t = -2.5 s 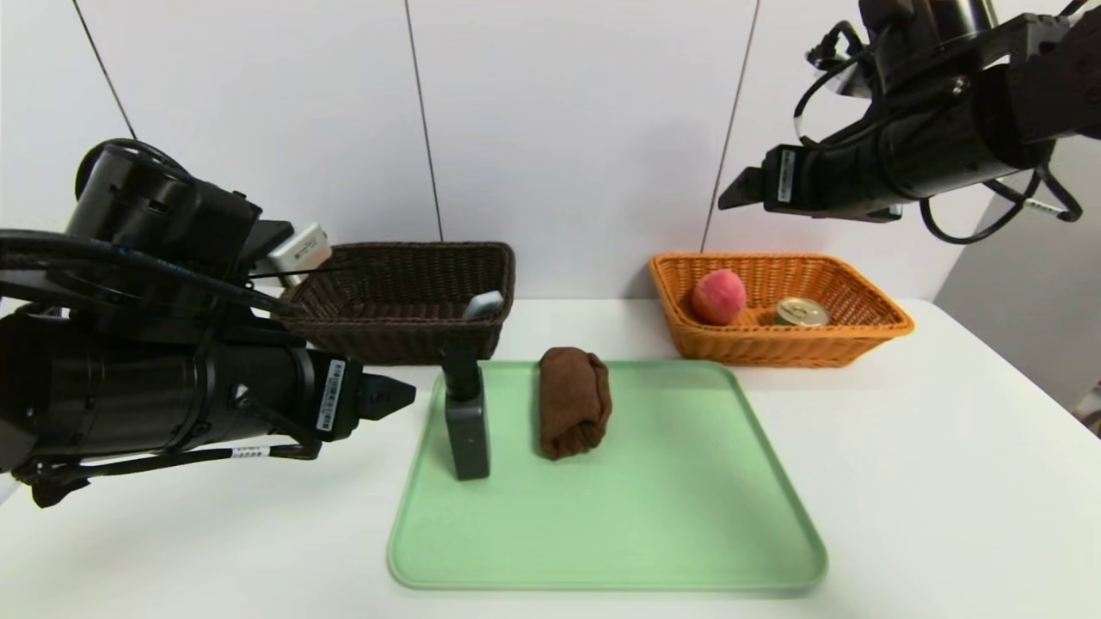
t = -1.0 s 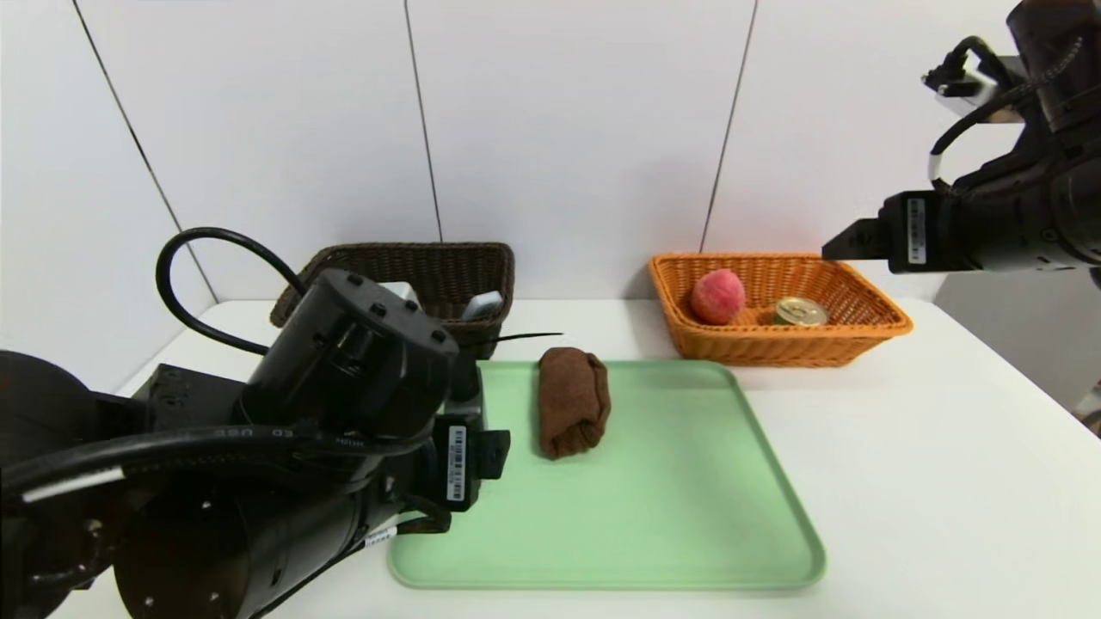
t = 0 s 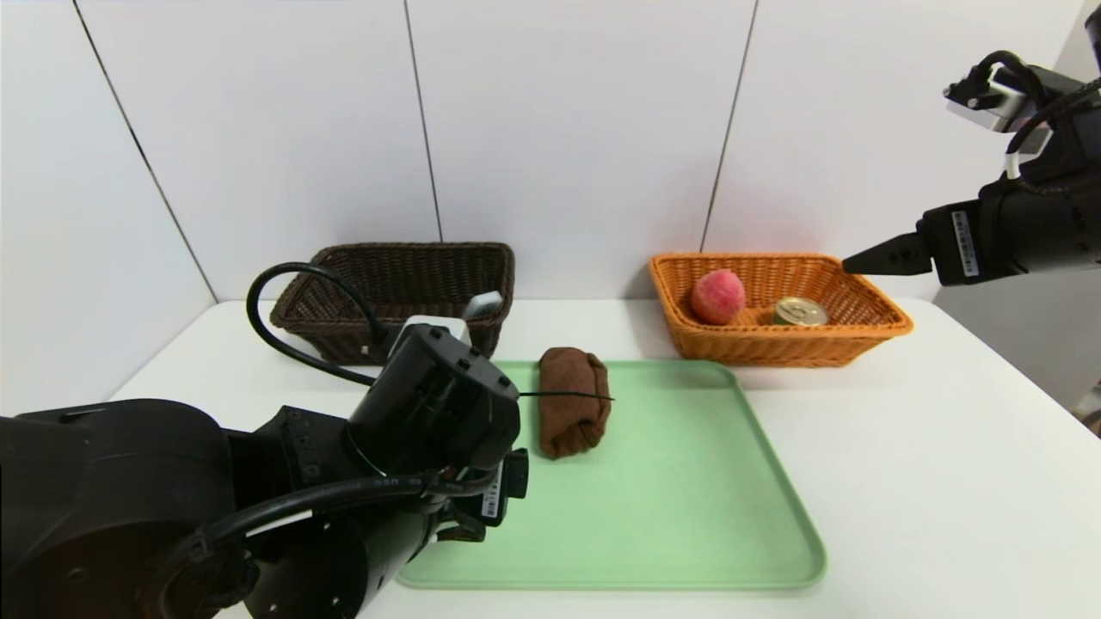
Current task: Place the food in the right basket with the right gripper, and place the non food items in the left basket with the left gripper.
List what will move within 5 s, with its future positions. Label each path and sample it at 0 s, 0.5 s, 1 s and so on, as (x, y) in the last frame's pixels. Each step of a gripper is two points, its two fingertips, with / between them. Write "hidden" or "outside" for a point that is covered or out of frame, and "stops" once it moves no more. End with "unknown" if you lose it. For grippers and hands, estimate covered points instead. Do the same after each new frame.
black pump bottle: hidden hidden hidden hidden hidden hidden hidden hidden hidden (463, 365) (412, 262)
robot's left gripper: (417, 439)/(520, 452) (430, 430)/(531, 439) (437, 436)/(533, 445) (436, 422)/(529, 430) (431, 415)/(521, 420) (439, 414)/(527, 418) (439, 412)/(526, 416) (452, 411)/(510, 413) (466, 413)/(496, 414) (461, 389)/(493, 391) (420, 281)/(456, 282)
robot's right gripper: (859, 268)/(959, 246) (868, 270)/(969, 247) (874, 276)/(977, 252) (876, 277)/(979, 254) (866, 278)/(967, 254) (862, 285)/(962, 260) (857, 297)/(955, 269) (852, 303)/(948, 274) (851, 304)/(948, 275) (853, 306)/(949, 277) (856, 316)/(953, 287)

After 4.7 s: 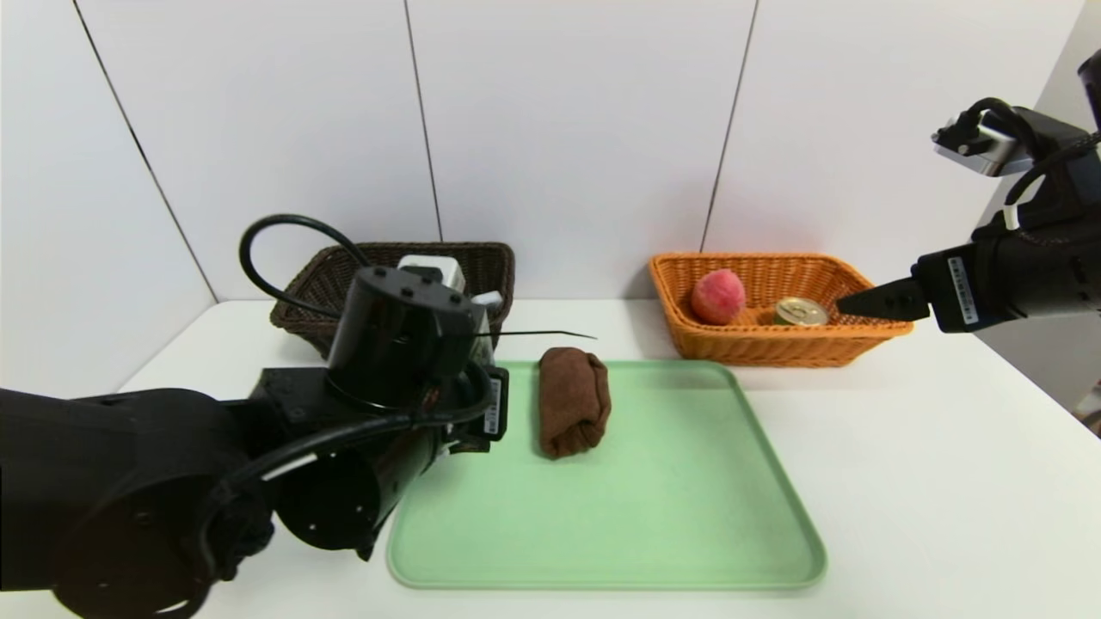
black pump bottle: (463, 365) (387, 211) (358, 181) (359, 217) (364, 252) (366, 267) (369, 282) hidden hidden hidden hidden
robot's left gripper: (456, 366)/(490, 370) (383, 230)/(418, 227) (347, 196)/(377, 191) (356, 238)/(382, 235) (360, 256)/(383, 254) (362, 268)/(385, 266) (350, 272)/(395, 268) (312, 190)/(380, 189) (352, 205)/(446, 209) (448, 297)/(558, 296) (505, 334)/(606, 343)
robot's right gripper: (854, 308)/(950, 279) (858, 317)/(956, 288) (861, 316)/(958, 287) (849, 308)/(946, 280) (835, 301)/(930, 274) (828, 306)/(922, 279) (829, 306)/(922, 279) (832, 308)/(926, 281) (833, 316)/(927, 289) (835, 322)/(930, 293) (823, 326)/(917, 298)

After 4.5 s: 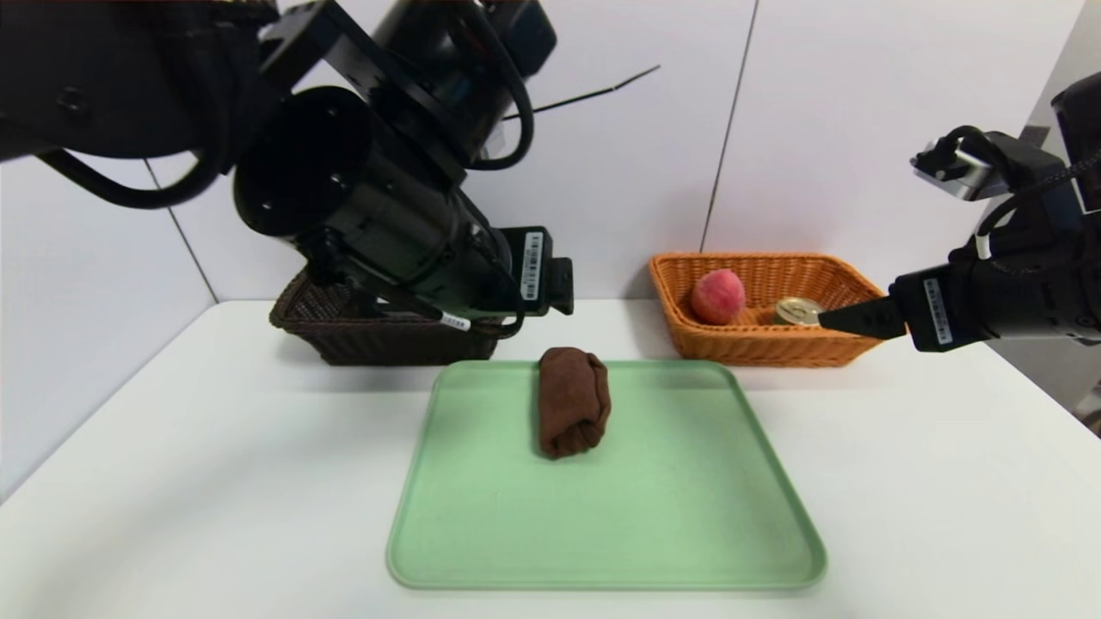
rolled brown towel: (573, 402) (573, 402) (573, 402) (573, 402) (573, 402) (572, 402) (568, 394) (544, 337) (481, 249) (403, 211) (408, 233)
robot's left gripper: (453, 301)/(562, 300) (508, 336)/(608, 346) (526, 357)/(615, 377) (547, 359)/(631, 375) (546, 372)/(627, 389) (541, 383)/(615, 399) (562, 390)/(591, 396) (555, 336)/(582, 341) (479, 230)/(509, 233) (400, 194)/(430, 195) (408, 224)/(433, 224)
robot's right gripper: (835, 321)/(930, 293) (824, 329)/(918, 301) (829, 342)/(925, 322) (837, 359)/(934, 338) (840, 368)/(937, 347) (844, 371)/(942, 351) (847, 368)/(945, 348) (847, 370)/(944, 350) (847, 367)/(945, 347) (847, 361)/(945, 341) (852, 351)/(952, 332)

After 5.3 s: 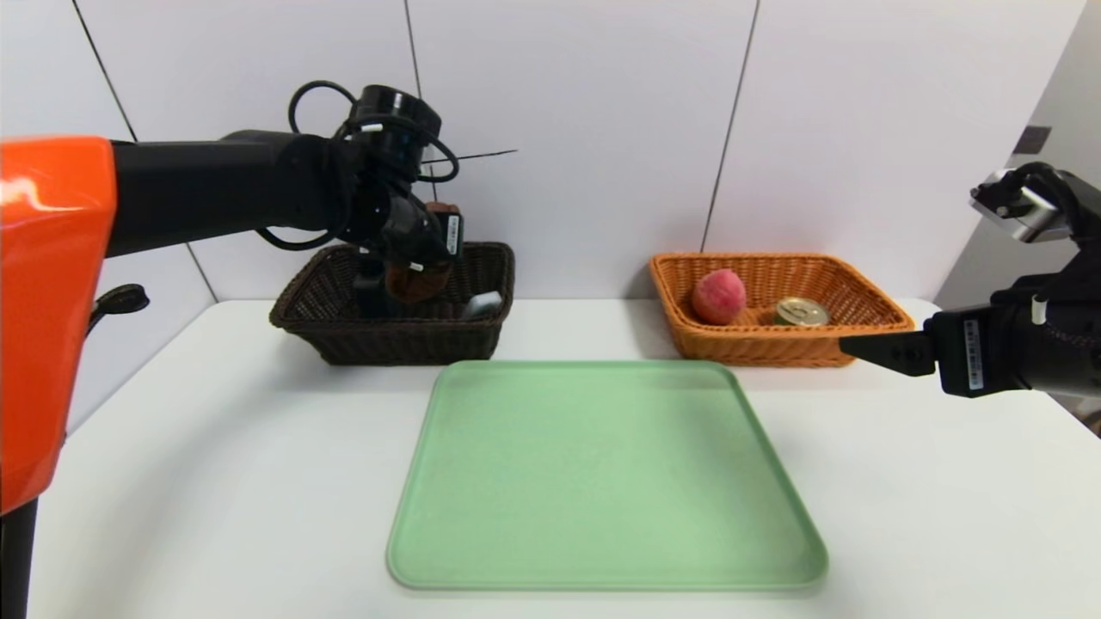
rolled brown towel: (423, 256) (434, 275) (437, 294) (431, 297) (426, 300) stops
robot's left gripper: (424, 246)/(447, 247) (437, 261)/(459, 262) (427, 266)/(475, 268) (410, 242)/(472, 245) (337, 145)/(425, 154) (187, 179)/(307, 189) outside/(34, 237) outside outside outside outside
robot's right gripper: (857, 347)/(958, 328) (871, 347)/(974, 328) (877, 354)/(980, 335) (877, 355)/(980, 335) (875, 331)/(977, 311) (820, 271)/(890, 225) (926, 303)/(1020, 258) (1088, 412)/outside outside outside outside

